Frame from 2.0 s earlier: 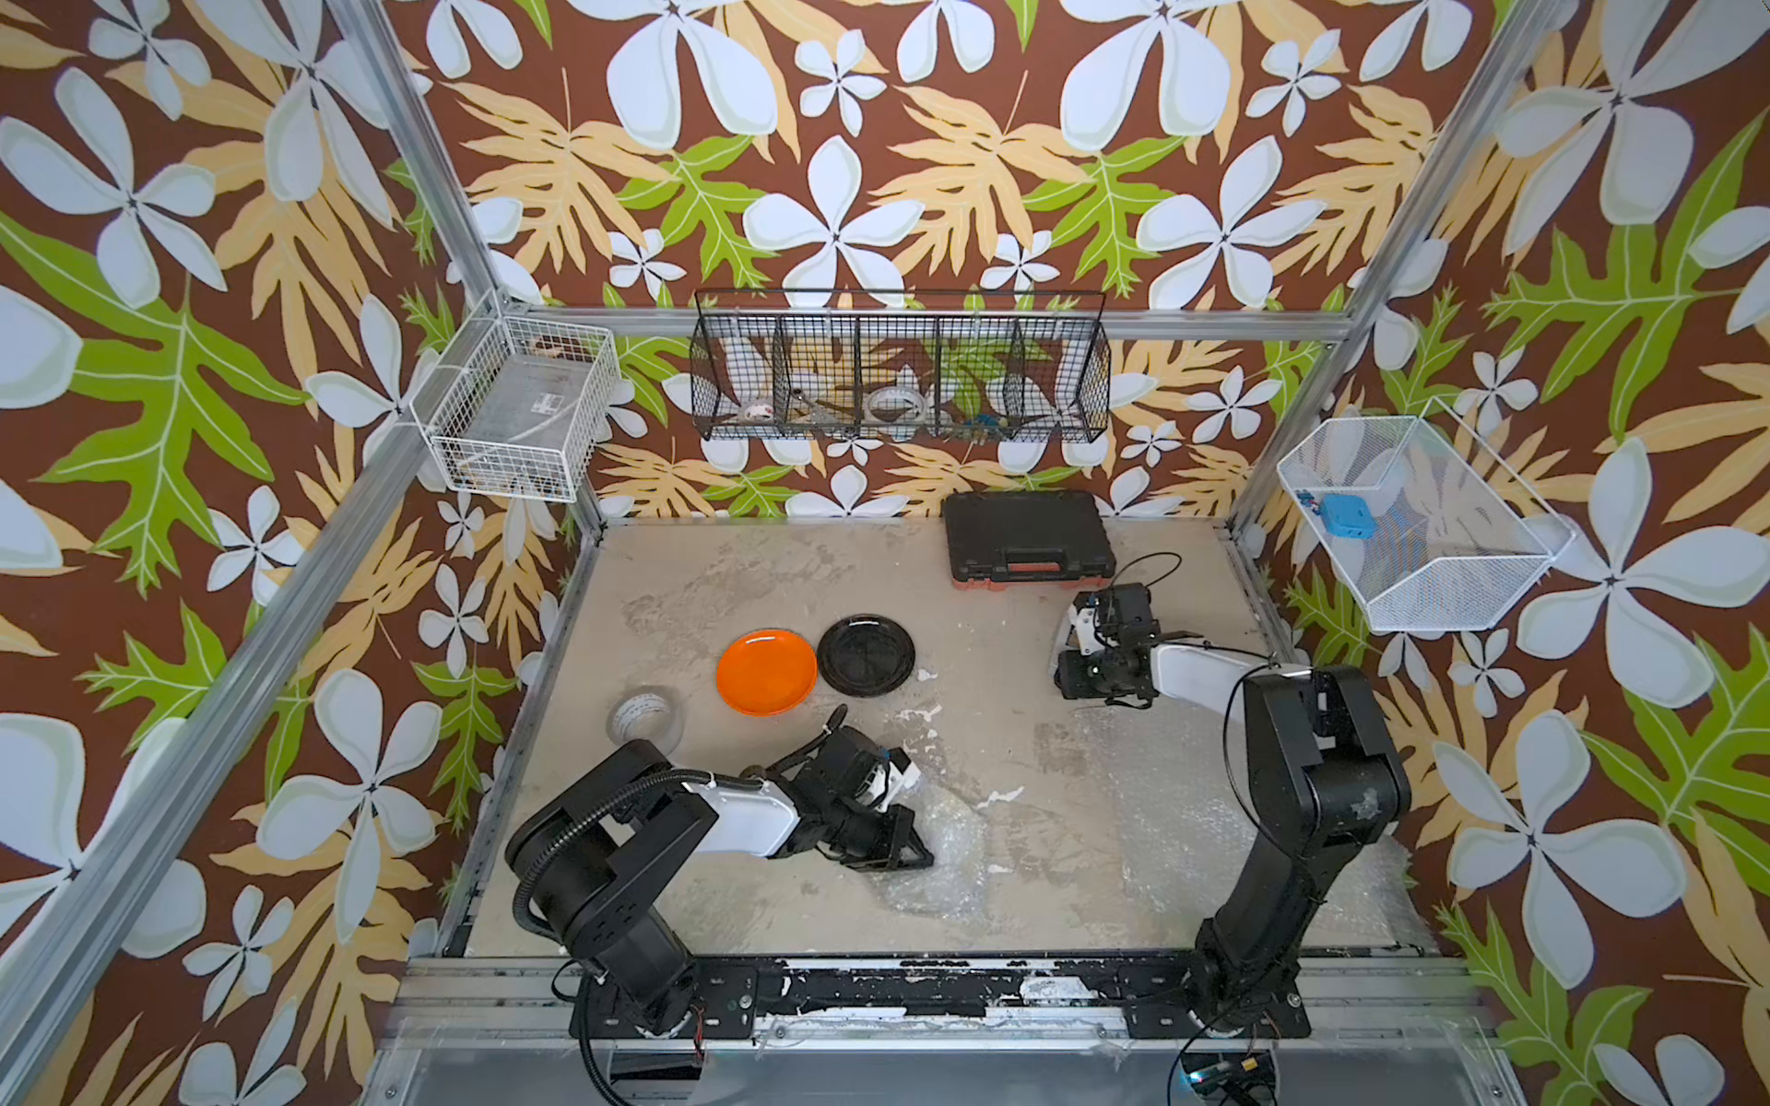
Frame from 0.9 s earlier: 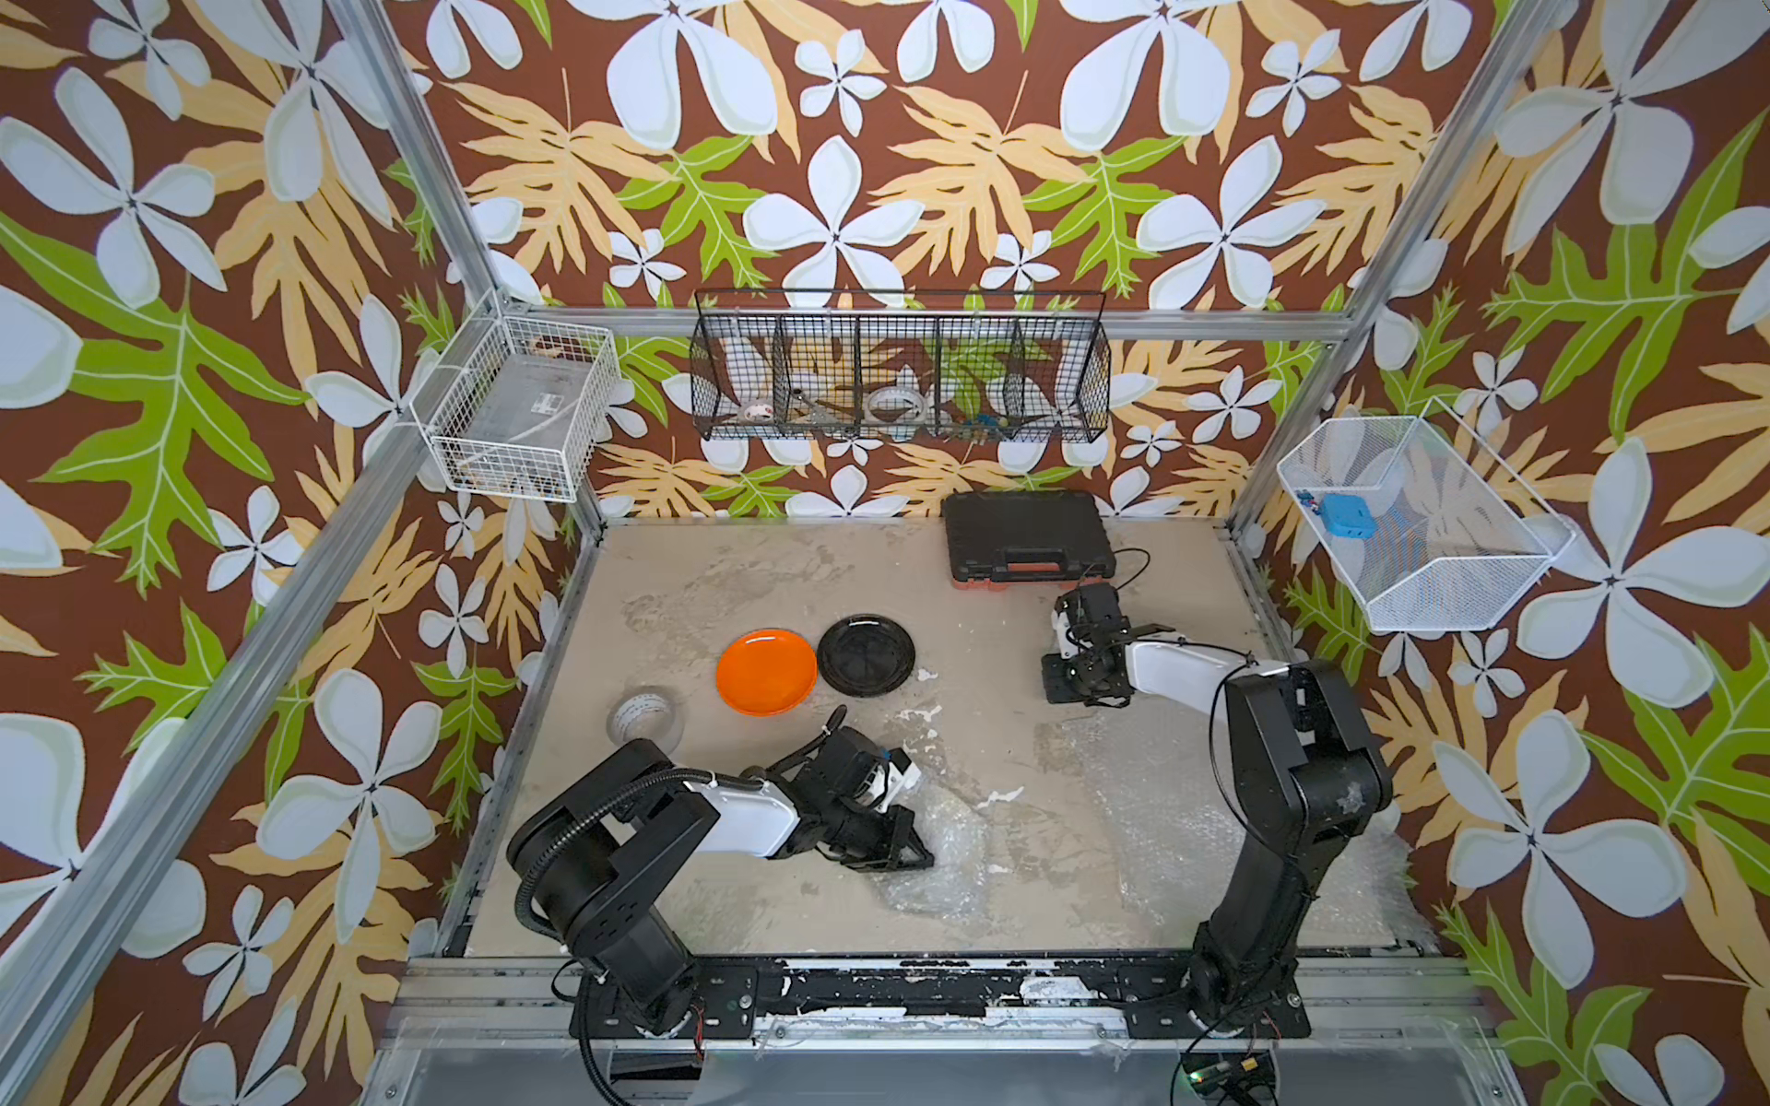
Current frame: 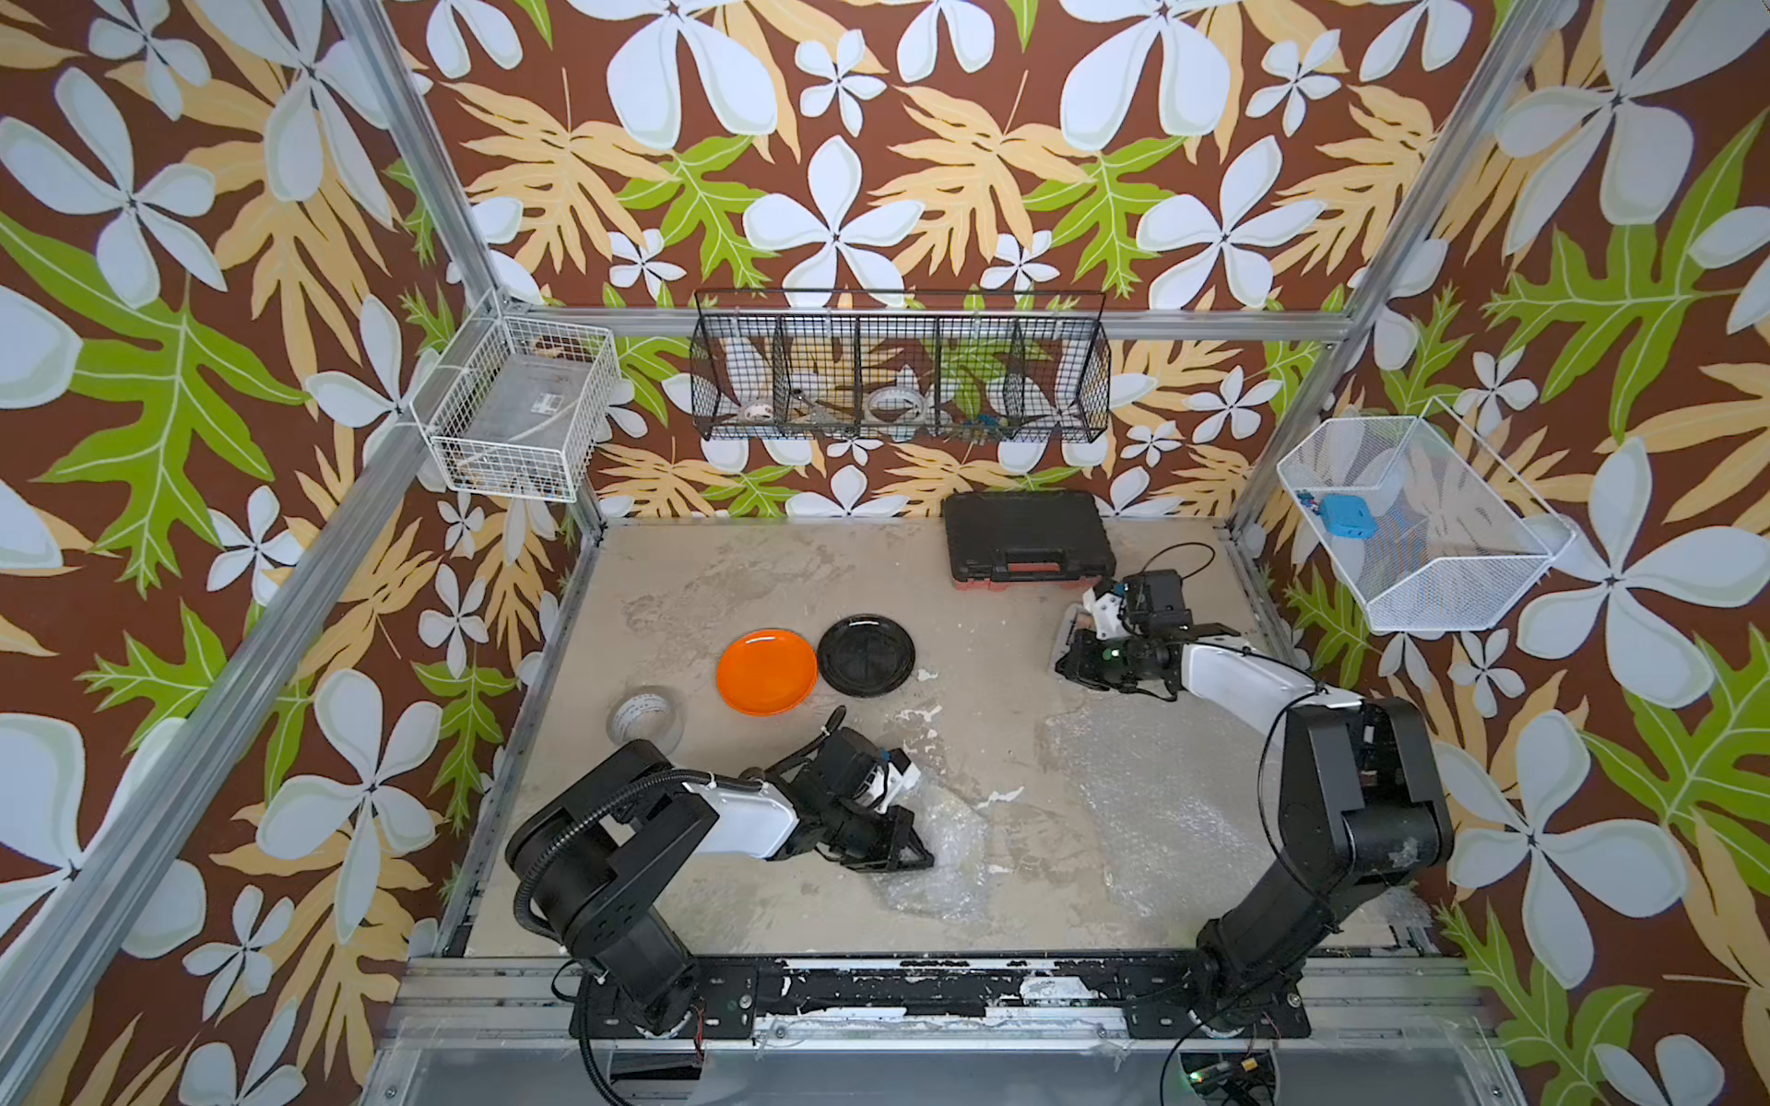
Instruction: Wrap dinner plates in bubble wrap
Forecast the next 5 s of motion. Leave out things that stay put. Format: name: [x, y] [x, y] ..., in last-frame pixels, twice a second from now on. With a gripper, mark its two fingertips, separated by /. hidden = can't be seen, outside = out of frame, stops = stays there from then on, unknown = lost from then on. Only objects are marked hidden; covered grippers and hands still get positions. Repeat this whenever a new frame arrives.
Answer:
robot's right gripper: [1055, 667]/[1056, 667] [1050, 679]/[1070, 686] [1047, 679]/[1059, 684] [1058, 676]/[1059, 677] [1056, 690]/[1057, 690] [1054, 701]/[1055, 701] [1062, 709]/[1064, 710] [1075, 720]/[1077, 721] [1065, 690]/[1066, 690] [995, 834]/[996, 834] [949, 875]/[950, 875]

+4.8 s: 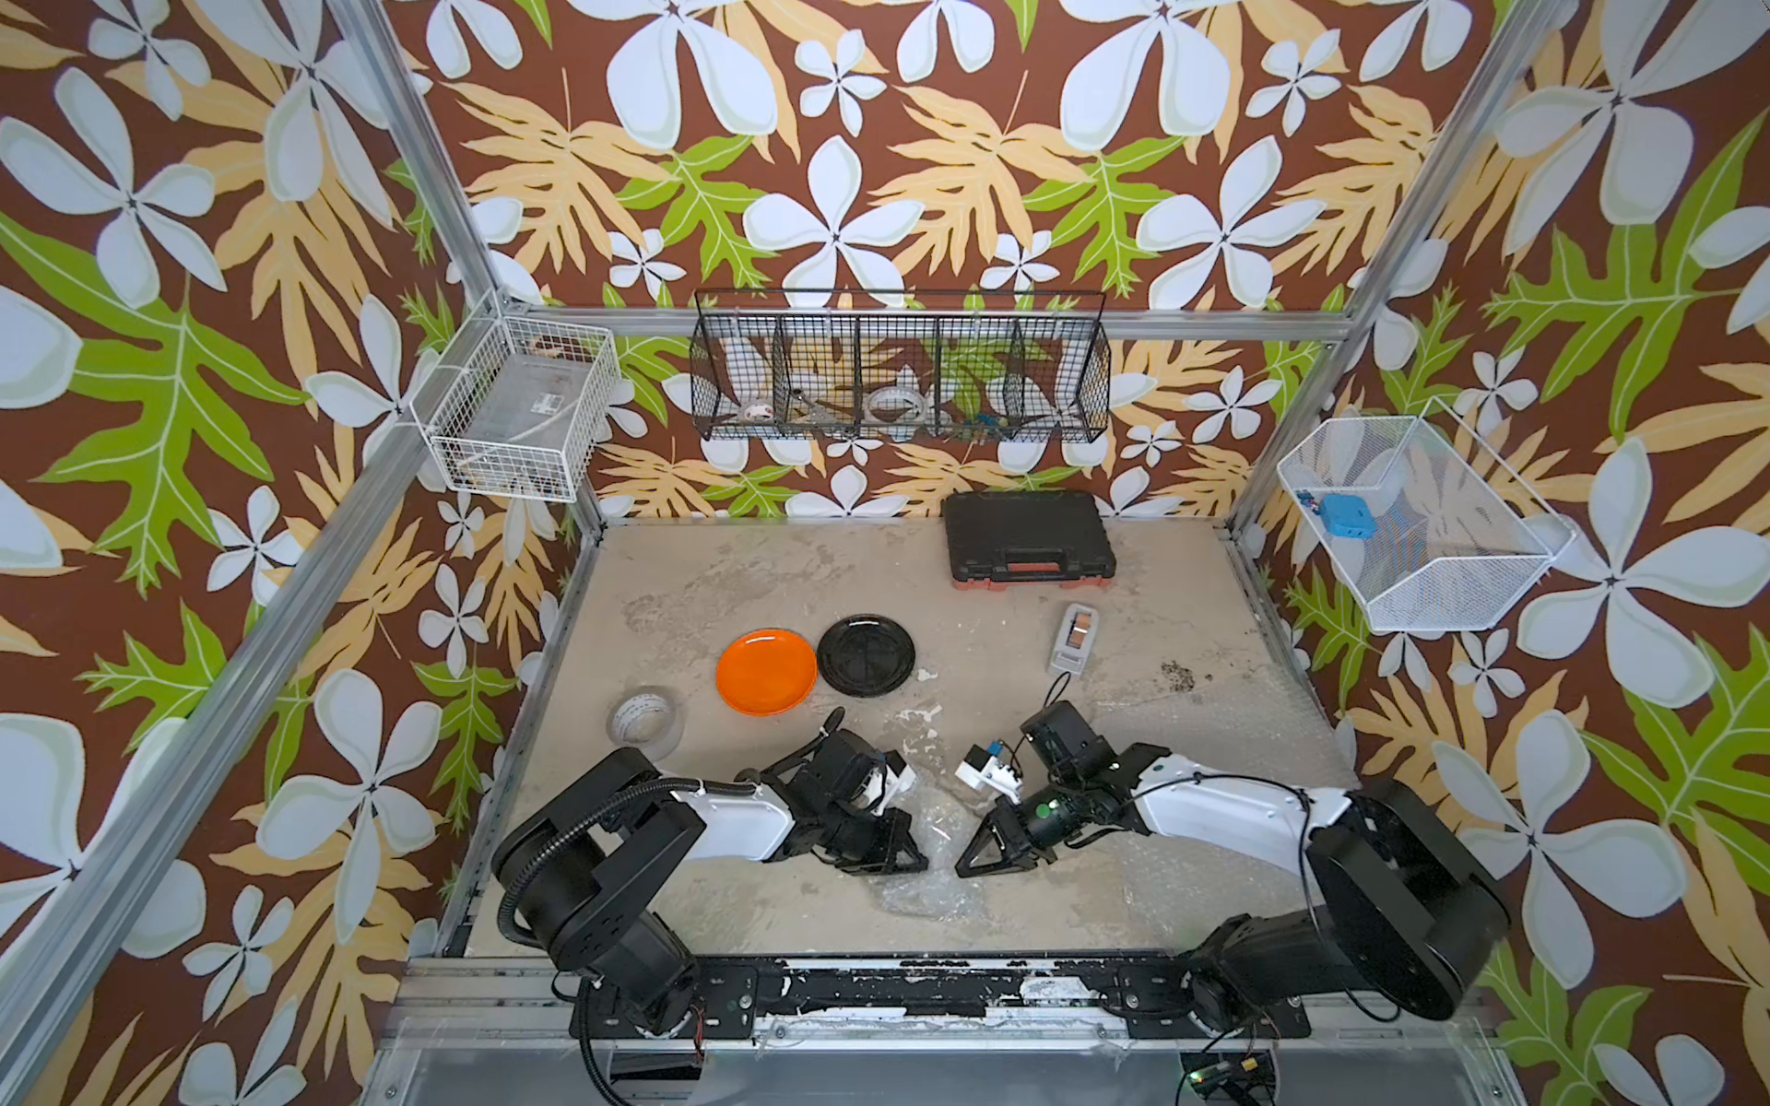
robot's left gripper: [920, 870]/[921, 870] [911, 865]/[914, 865] [914, 846]/[924, 845] [936, 862]/[954, 861] [950, 861]/[961, 862] [927, 837]/[945, 838] [935, 841]/[944, 841] [950, 833]/[957, 834] stops
robot's right gripper: [959, 871]/[959, 872] [945, 882]/[945, 883] [944, 883]/[945, 883] [944, 883]/[945, 884] [947, 882]/[948, 882] [945, 881]/[946, 881] [947, 876]/[950, 877] [978, 871]/[998, 876] [1008, 868]/[1029, 872] [986, 836]/[989, 837] [1000, 875]/[1001, 876]

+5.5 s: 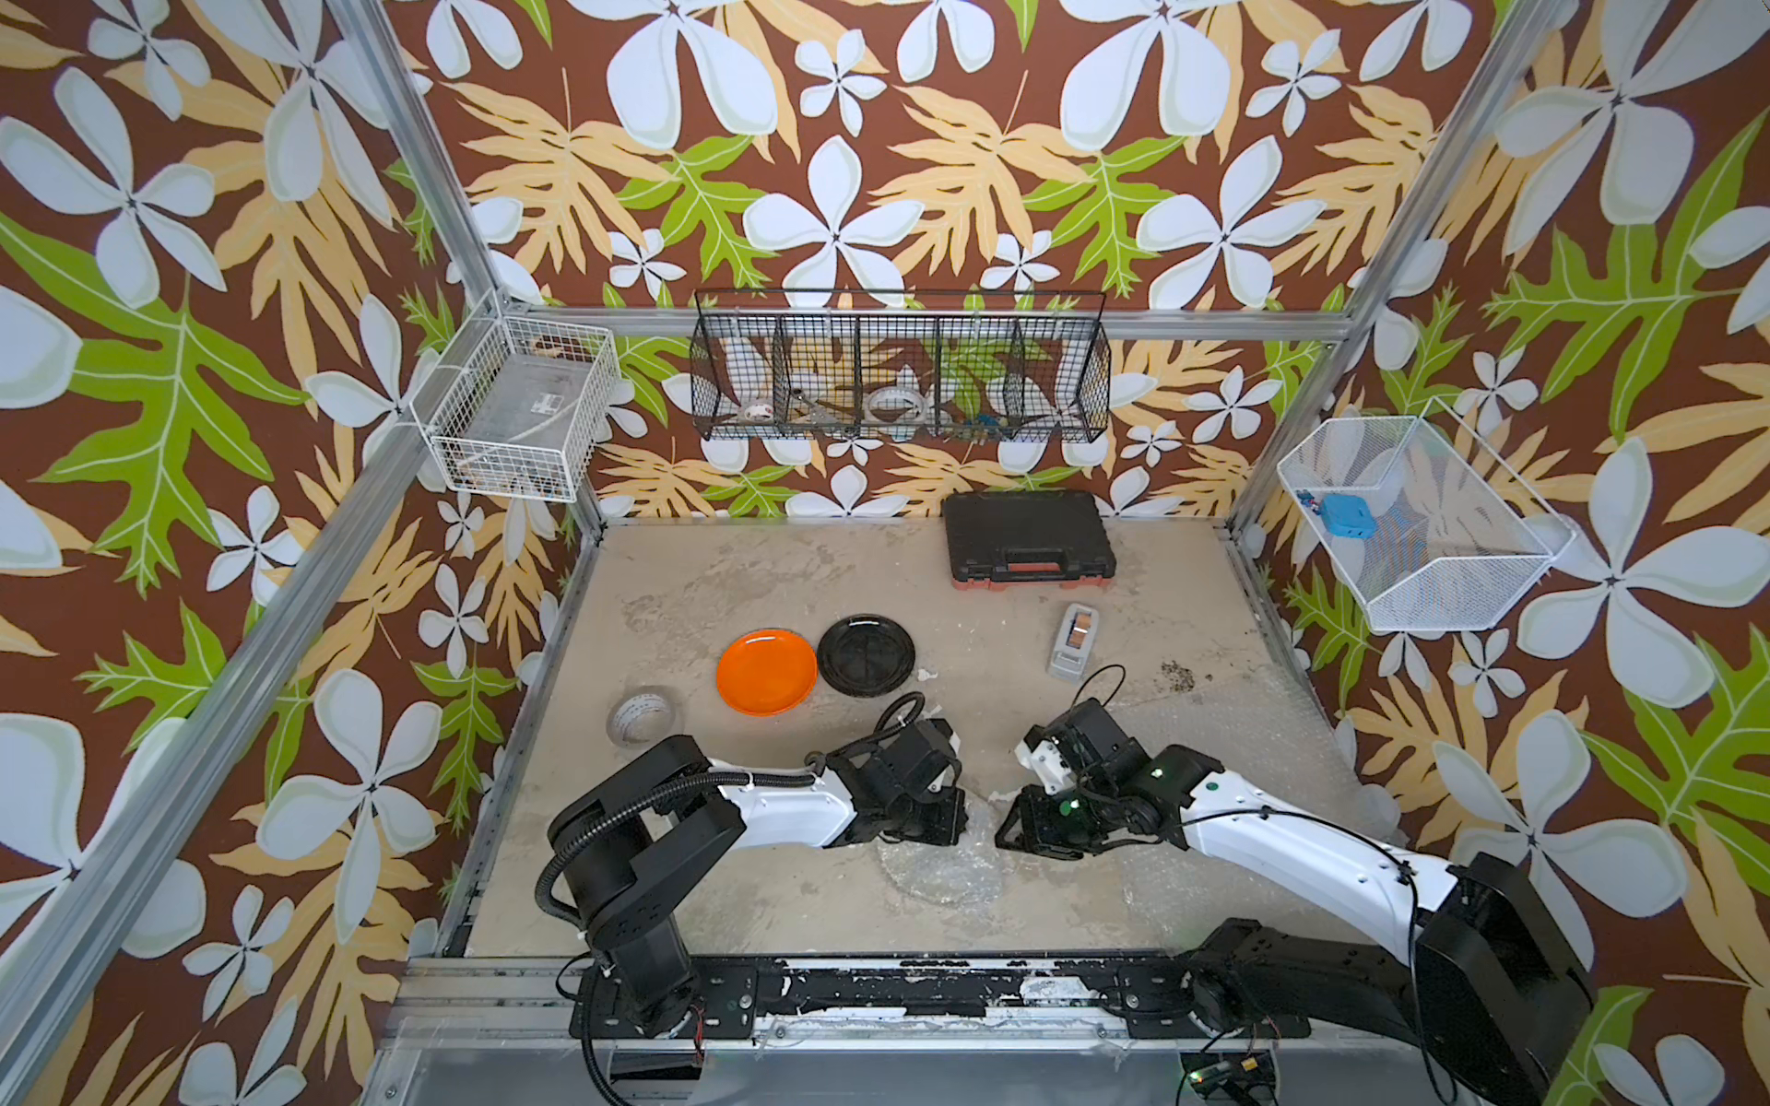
bubble-wrapped plate: [938, 846] [921, 854] [935, 810] [987, 686] [956, 652] [926, 618] [907, 597] stops
orange plate: [766, 669] [766, 669] [766, 669] [766, 669] [749, 674] [732, 680] stops
black plate: [866, 655] [866, 655] [866, 655] [866, 655] [849, 654] [832, 653] stops
bubble wrap sheet: [1234, 816] [1234, 816] [1234, 816] [1234, 816] [1234, 816] [1234, 816] [1234, 816] [1234, 816] [1227, 815] [1207, 812] [1142, 799]
robot's left gripper: [952, 831]/[958, 832] [929, 828]/[944, 829] [886, 707]/[931, 706] [773, 687]/[812, 680] [763, 700]/[801, 692] [729, 689]/[765, 681] [751, 696]/[784, 687] [766, 730]/[798, 720] [801, 710]/[833, 703] [975, 742]/[1004, 740] [1032, 774]/[1054, 774]
robot's right gripper: [996, 843]/[1015, 847] [985, 856]/[987, 858] [998, 795]/[999, 796] [1045, 677]/[1046, 677] [982, 623]/[982, 623] [976, 576]/[993, 589] [1055, 682]/[1087, 689] [1090, 737]/[1101, 738] [1133, 683]/[1134, 683] [1082, 702]/[1083, 703] [1033, 684]/[1034, 686]

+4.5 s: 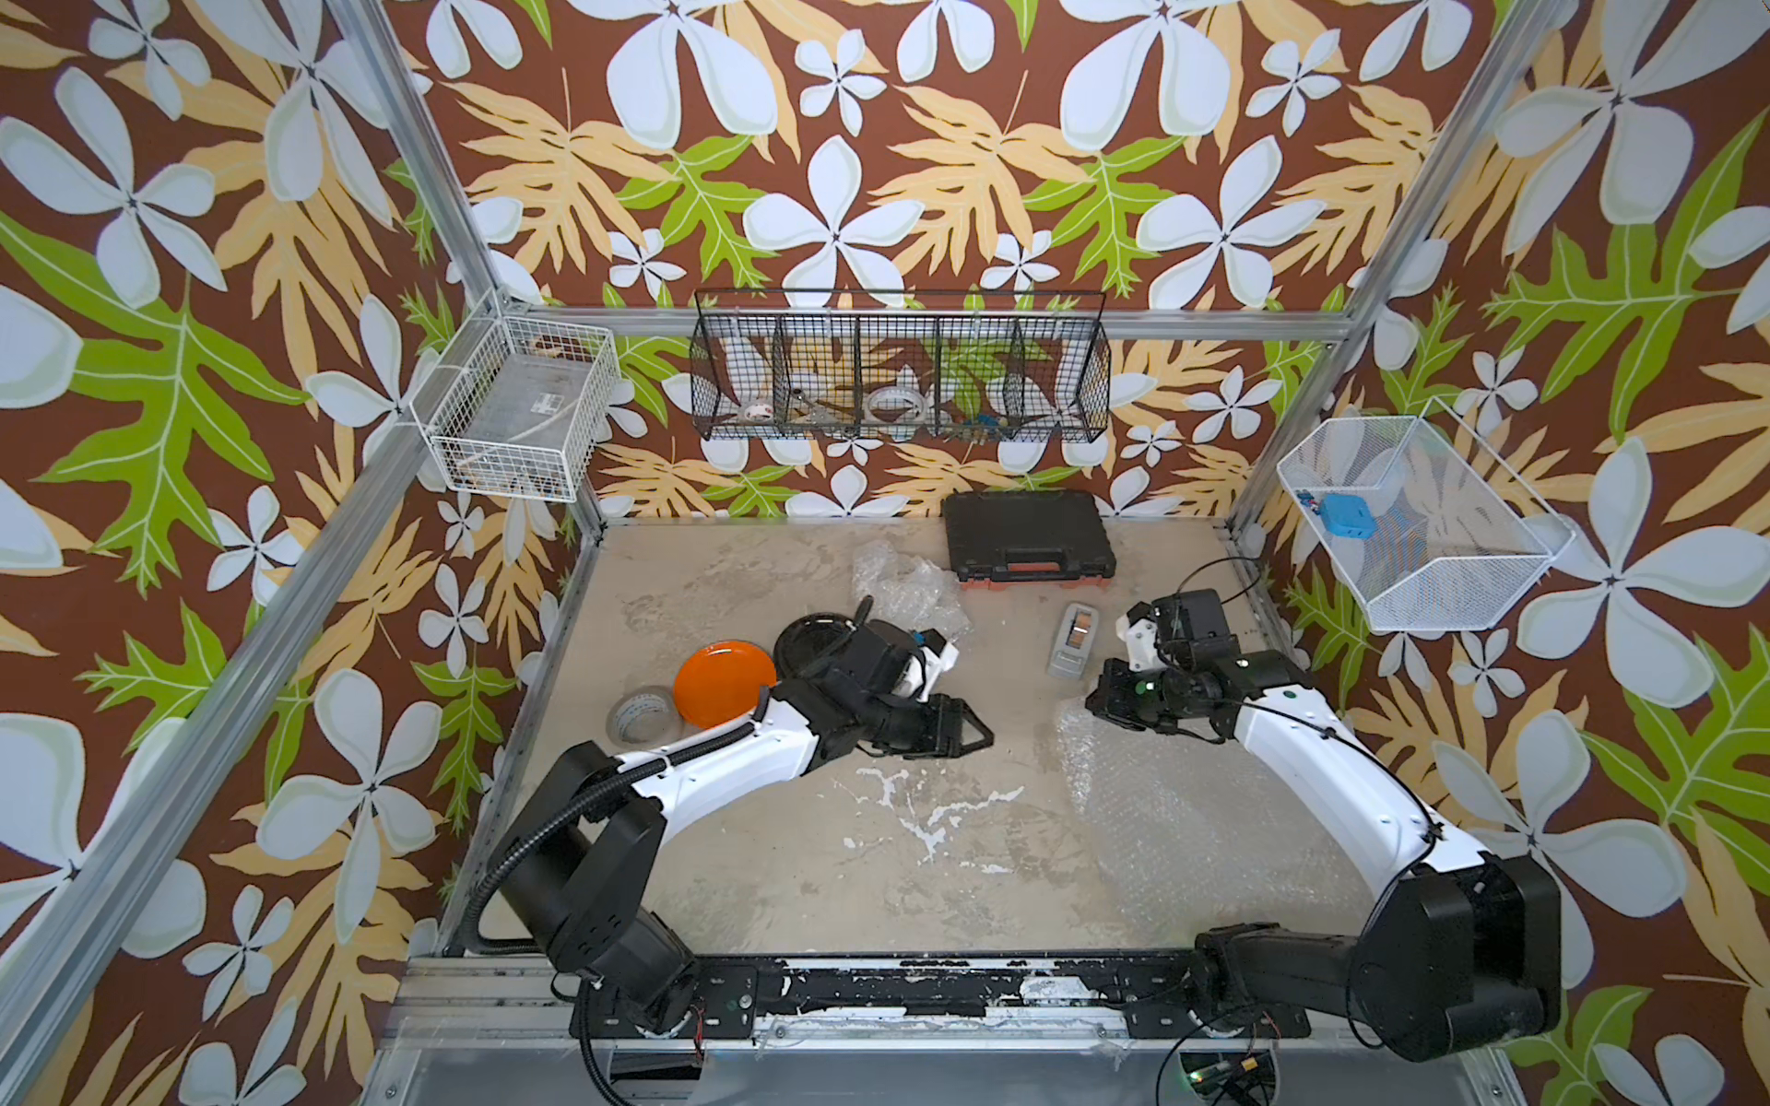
bubble wrap sheet: [1211, 813] [1148, 799] [1046, 793] [890, 787] [893, 785] [909, 801] [906, 795] stops
robot's left gripper: [963, 737]/[991, 735] [1029, 775]/[1055, 774] [929, 787]/[929, 787] [796, 772]/[796, 772] [805, 772]/[806, 772] [815, 791]/[816, 791] [762, 736]/[792, 736] [745, 732]/[781, 731] [792, 816]/[823, 810] [790, 809]/[821, 803] [787, 792]/[819, 785]
robot's right gripper: [1086, 704]/[1087, 704] [1036, 685]/[1037, 686] [1027, 672]/[1046, 683] [1050, 780]/[1077, 795] [1020, 730]/[1043, 738] [1010, 813]/[1037, 819] [992, 729]/[1017, 736] [868, 639]/[887, 648] [853, 658]/[869, 665] [839, 655]/[850, 661] [857, 620]/[858, 621]

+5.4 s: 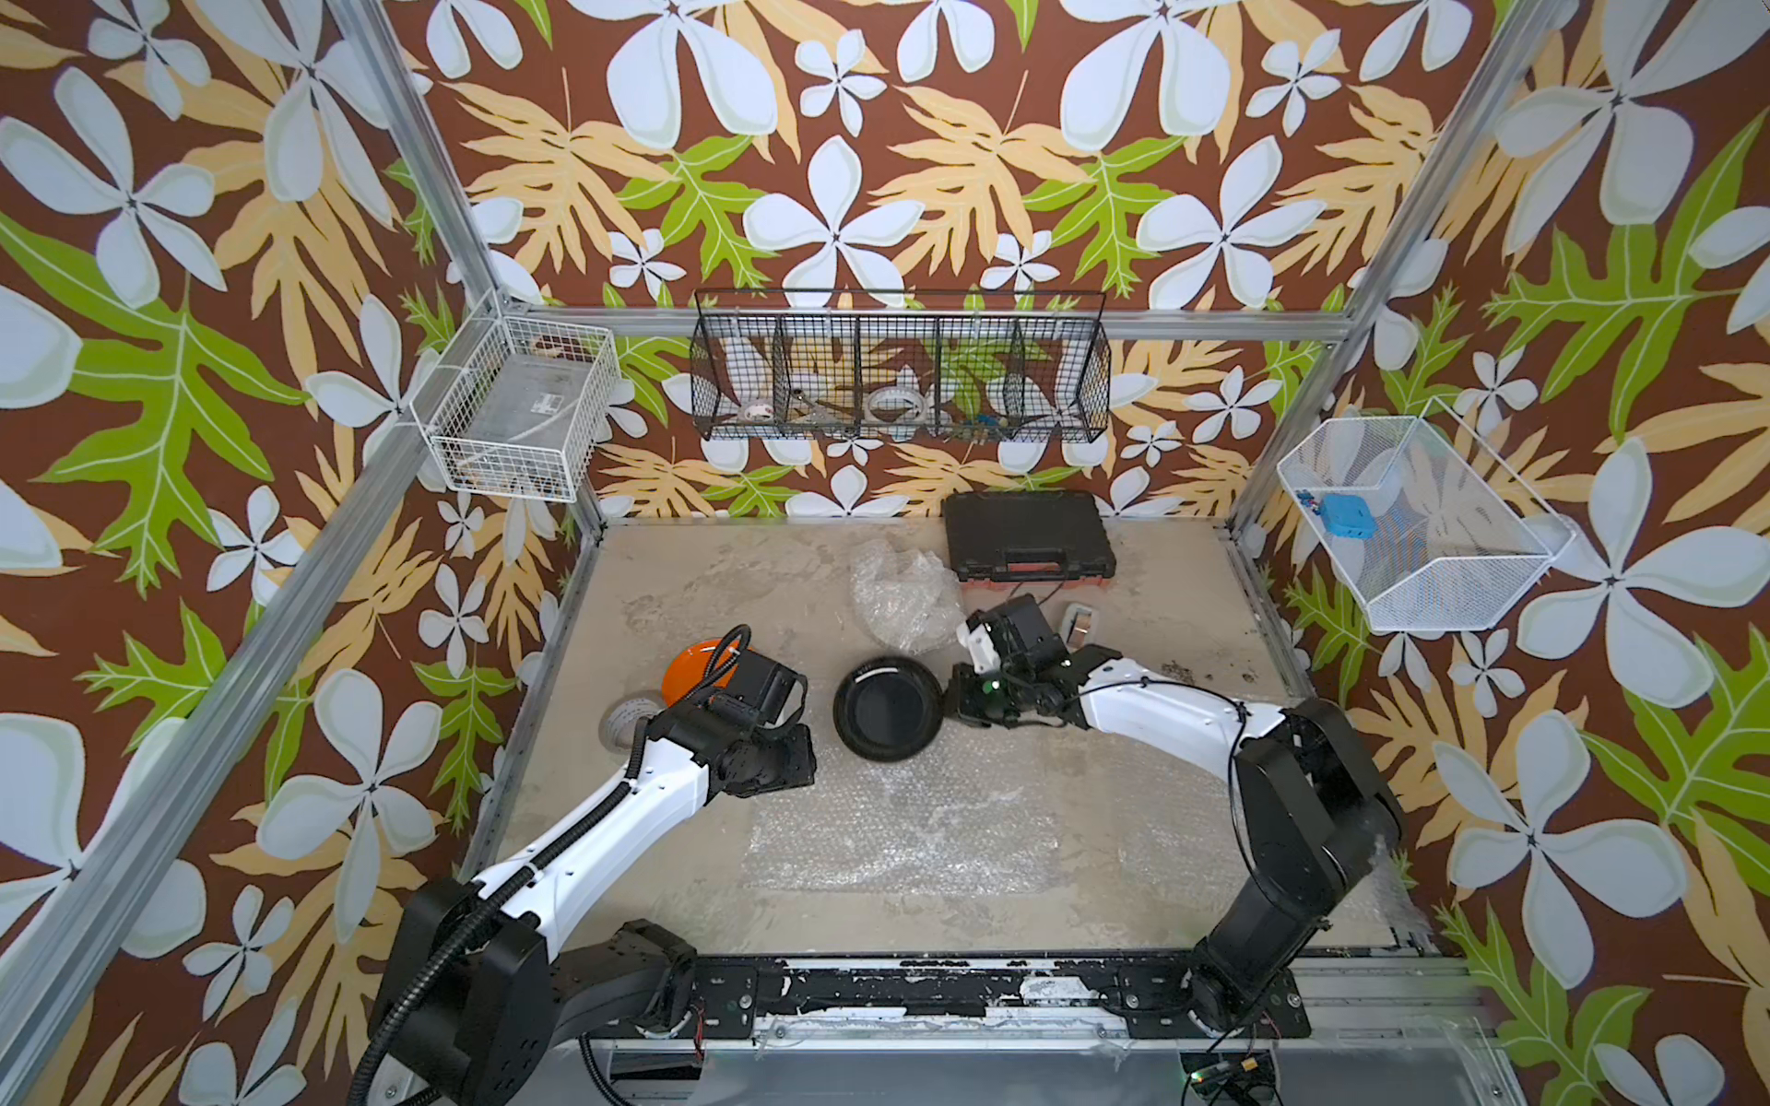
black plate: [888, 708] [893, 777] [921, 777] [945, 777] [954, 780] [938, 791] [936, 794] [929, 791] [929, 777] [929, 763] [933, 757]
bubble wrap sheet: [902, 785] [902, 785] [921, 788] [949, 790] [956, 791] [936, 794] [931, 794] [926, 794] [925, 780] [924, 766] [926, 758]
robot's left gripper: [785, 769]/[815, 762] [780, 775]/[809, 770] [784, 773]/[813, 768] [840, 791]/[860, 787] [848, 825]/[863, 820] [817, 822]/[837, 815] [825, 823]/[845, 816] [815, 795]/[839, 786] [846, 781]/[857, 778] [924, 801]/[931, 801] [937, 793]/[942, 793]
robot's right gripper: [933, 707]/[935, 707] [936, 773]/[947, 776] [1004, 770]/[1031, 781] [963, 792]/[984, 779] [965, 889]/[968, 853] [968, 923]/[966, 890] [945, 916]/[944, 910] [963, 879]/[963, 876] [955, 805]/[956, 803] [960, 785]/[961, 784] [959, 773]/[960, 772]

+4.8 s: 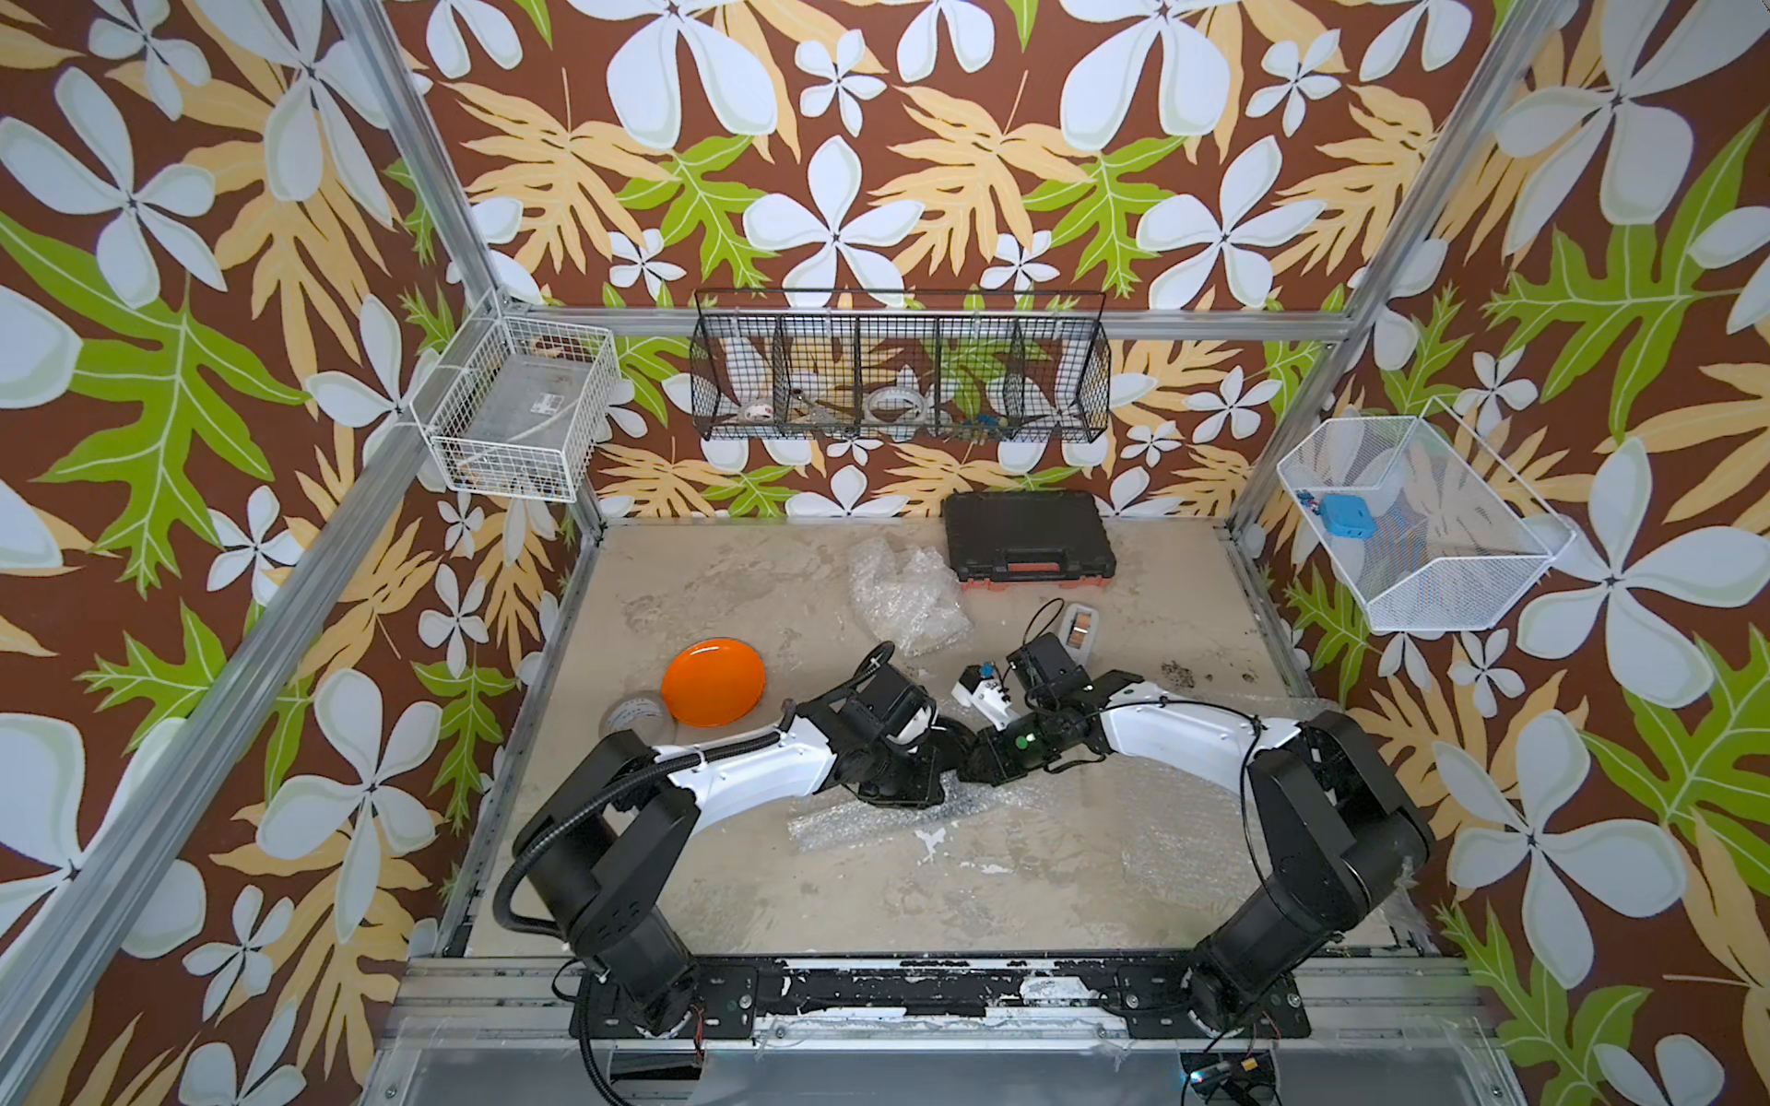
robot's right gripper: [959, 777]/[960, 776] [981, 752]/[996, 748] [977, 817]/[993, 814] [1053, 706]/[1075, 713] [1049, 772]/[1072, 791] [1073, 743]/[1074, 744] [1107, 682]/[1119, 700] [1035, 735]/[1058, 751] [1049, 704]/[1051, 705] [1053, 751]/[1054, 751] [936, 739]/[937, 739]

